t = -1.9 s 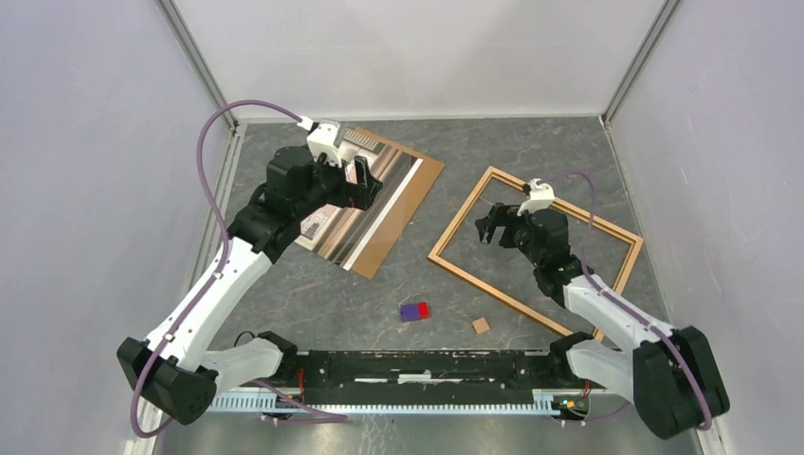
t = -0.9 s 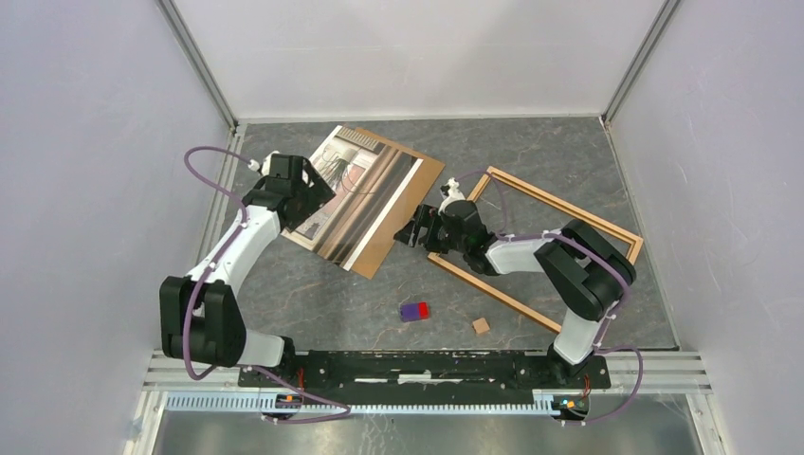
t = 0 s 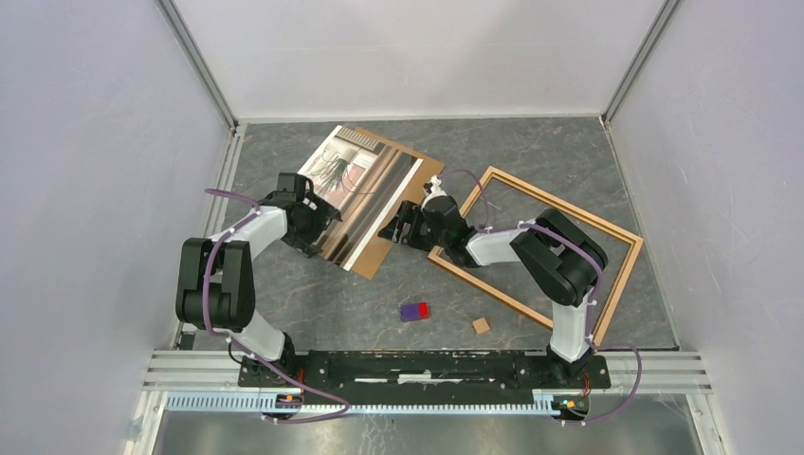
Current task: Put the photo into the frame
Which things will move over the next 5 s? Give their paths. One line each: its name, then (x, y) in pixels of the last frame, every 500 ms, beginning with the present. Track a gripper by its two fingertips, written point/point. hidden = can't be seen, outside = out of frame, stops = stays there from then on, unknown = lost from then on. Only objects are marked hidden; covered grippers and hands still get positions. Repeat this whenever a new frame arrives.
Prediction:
clear glass pane: (367, 202) (367, 202) (367, 202) (368, 198) (390, 193) (406, 204) (405, 215) (407, 214) (408, 209) (410, 204) (412, 202)
robot's left gripper: (321, 249)/(339, 221) (324, 249)/(341, 222) (328, 249)/(346, 221) (328, 237)/(349, 212) (347, 201)/(375, 188) (381, 204)/(401, 197) (358, 246)/(373, 228) (351, 262)/(366, 239) (351, 273)/(365, 247) (360, 265)/(369, 241) (362, 259)/(365, 233)
robot's right gripper: (380, 234)/(402, 239) (380, 233)/(398, 241) (380, 232)/(389, 238) (381, 236)/(381, 236) (421, 230)/(421, 230) (462, 245)/(462, 245) (467, 260)/(467, 260) (464, 254)/(464, 254) (459, 248)/(459, 248) (459, 238)/(459, 238) (459, 229)/(459, 229)

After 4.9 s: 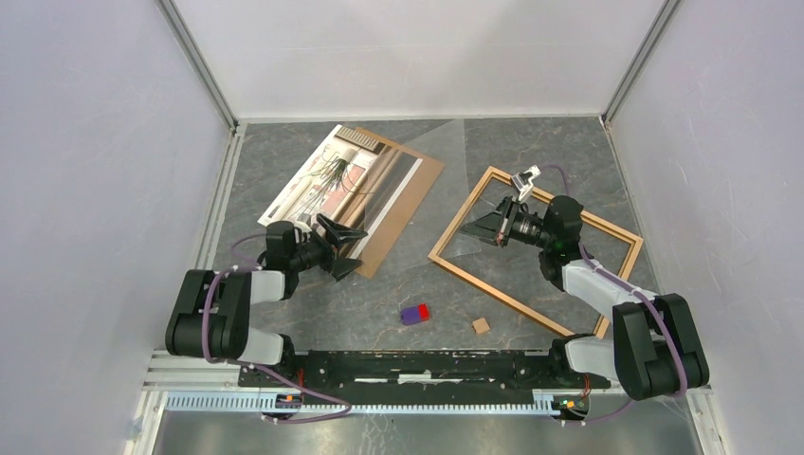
clear glass pane: (412, 201) (413, 205) (412, 215) (414, 220) (417, 212) (423, 211) (427, 211) (431, 211) (435, 211) (439, 209) (442, 215)
robot's left gripper: (362, 260)/(366, 234) (364, 242)/(362, 221) (363, 228)/(361, 223) (363, 225)/(363, 225) (368, 224)/(368, 224) (378, 221)/(378, 221) (384, 220)/(384, 220) (390, 218)/(390, 218) (392, 219)/(392, 218) (384, 246)/(392, 224) (364, 245)/(382, 230)
robot's right gripper: (459, 230)/(459, 230) (459, 236)/(459, 236) (463, 254)/(463, 254) (469, 258)/(475, 259) (492, 246)/(518, 246) (481, 226)/(501, 241) (458, 235)/(472, 255) (460, 232)/(464, 250) (466, 236)/(466, 236) (480, 217)/(480, 217) (491, 223)/(491, 223)

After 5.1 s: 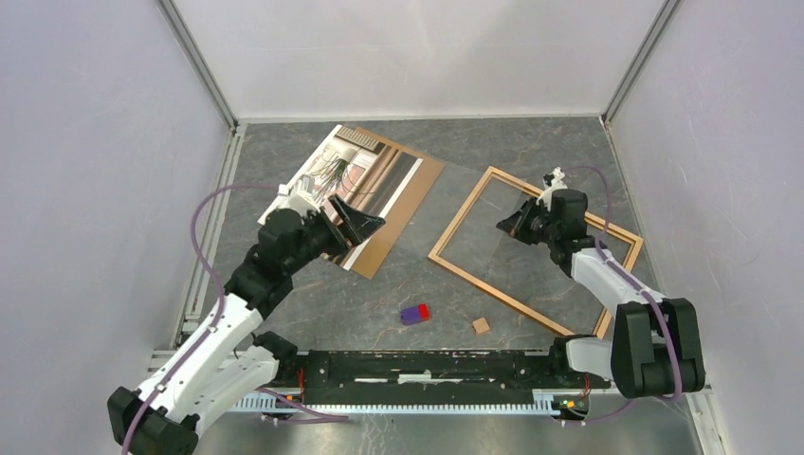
clear glass pane: (443, 217) (452, 233) (468, 242) (477, 244) (485, 234) (490, 230) stops
robot's left gripper: (362, 230)/(382, 220) (360, 207)/(386, 209) (385, 202)/(414, 212) (385, 215)/(416, 223) (400, 217)/(427, 218) (397, 218)/(424, 210) (405, 203)/(428, 193) (405, 210)/(428, 203) (406, 214)/(429, 207) (415, 215)/(433, 208) (424, 217)/(433, 210)
robot's right gripper: (498, 225)/(498, 225) (503, 238)/(503, 238) (519, 246)/(519, 246) (533, 258)/(533, 258) (546, 247)/(546, 247) (562, 243)/(562, 243) stops

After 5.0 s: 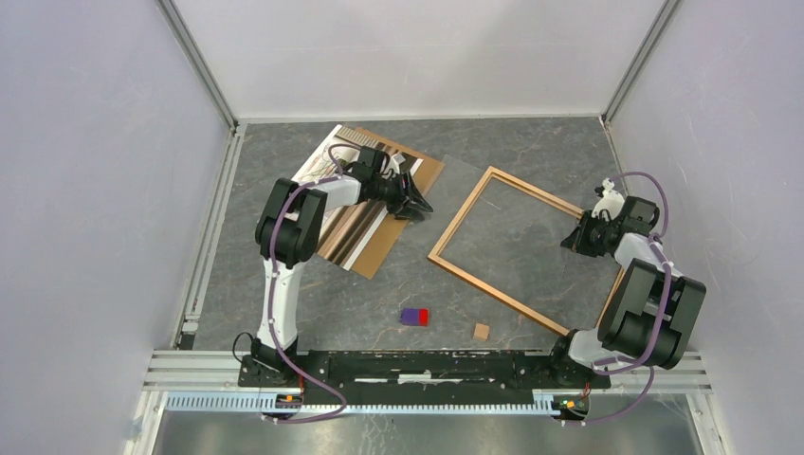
robot's left gripper: (424, 218)/(433, 211) (431, 211)/(435, 208) (436, 213)/(440, 209) (430, 219)/(441, 211) (430, 212)/(438, 207) (435, 216)/(436, 214) (438, 213)/(438, 213) (441, 208)/(441, 208) (442, 210)/(442, 210) (447, 211)/(447, 211) (450, 217)/(450, 217)
robot's right gripper: (562, 243)/(562, 243) (564, 244)/(566, 245) (568, 246)/(575, 248) (571, 247)/(582, 251) (582, 243)/(610, 252) (561, 221)/(594, 225) (554, 220)/(586, 223) (551, 221)/(583, 223) stops

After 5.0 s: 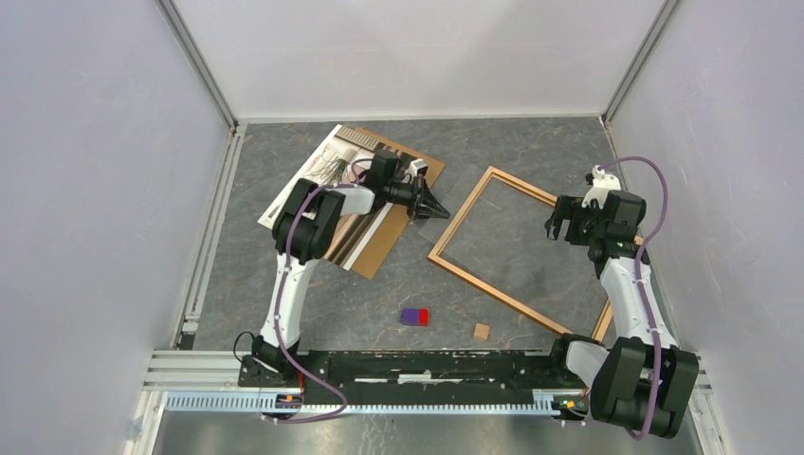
robot's left gripper: (450, 216)/(450, 216) (448, 216)/(448, 216) (422, 209)/(422, 209) (411, 217)/(411, 217) (405, 214)/(405, 214) (406, 212)/(406, 212) (410, 207)/(410, 207) (422, 205)/(422, 205) stops
robot's right gripper: (546, 223)/(578, 226) (546, 224)/(578, 227) (543, 228)/(574, 234) (542, 244)/(566, 257) (538, 244)/(555, 256) (533, 246)/(546, 255) (534, 250)/(542, 257) (547, 250)/(554, 255) (553, 251)/(556, 253) stops

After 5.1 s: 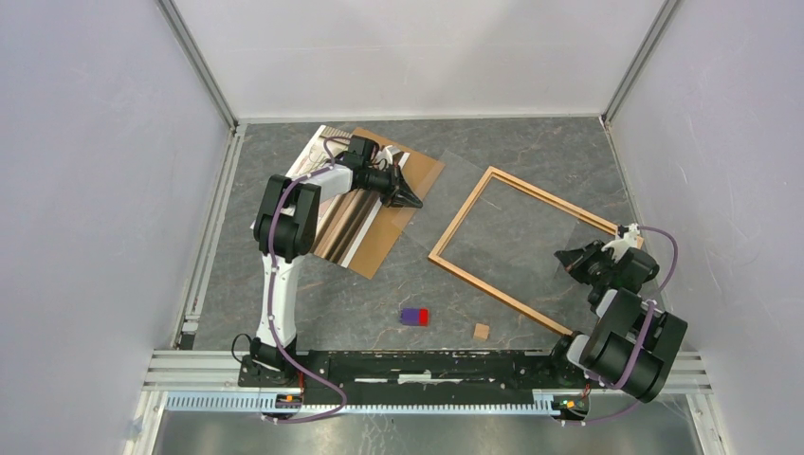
robot's right gripper: (557, 252)/(557, 252) (561, 250)/(561, 250) (565, 250)/(565, 250) (563, 256)/(563, 256) (563, 256)/(563, 256) (564, 255)/(564, 255) (564, 257)/(565, 257) (560, 249)/(573, 260) (562, 257)/(565, 260) (561, 256)/(561, 256) (555, 253)/(566, 264)

